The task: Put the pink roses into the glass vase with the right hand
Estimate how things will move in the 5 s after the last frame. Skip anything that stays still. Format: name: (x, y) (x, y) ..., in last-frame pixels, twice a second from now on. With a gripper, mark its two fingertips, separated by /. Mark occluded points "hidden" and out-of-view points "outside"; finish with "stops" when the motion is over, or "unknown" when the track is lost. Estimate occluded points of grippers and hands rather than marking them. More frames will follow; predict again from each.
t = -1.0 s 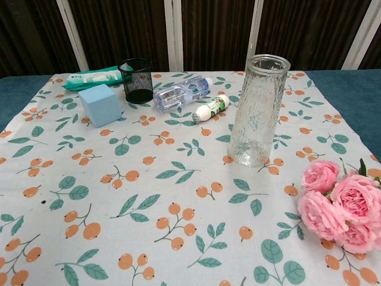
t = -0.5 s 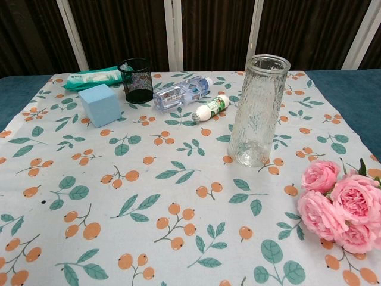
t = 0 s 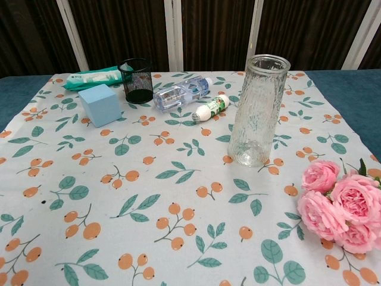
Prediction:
pink rose bouquet: (344, 206) (344, 207) (342, 212) (348, 166) (363, 49) hidden (333, 18) (298, 17) (286, 16) (288, 22) (282, 31)
right gripper: outside (317, 155)/(358, 229) (312, 173)/(349, 233) (336, 129)/(367, 184) (360, 42)/(374, 95) outside outside outside outside outside outside

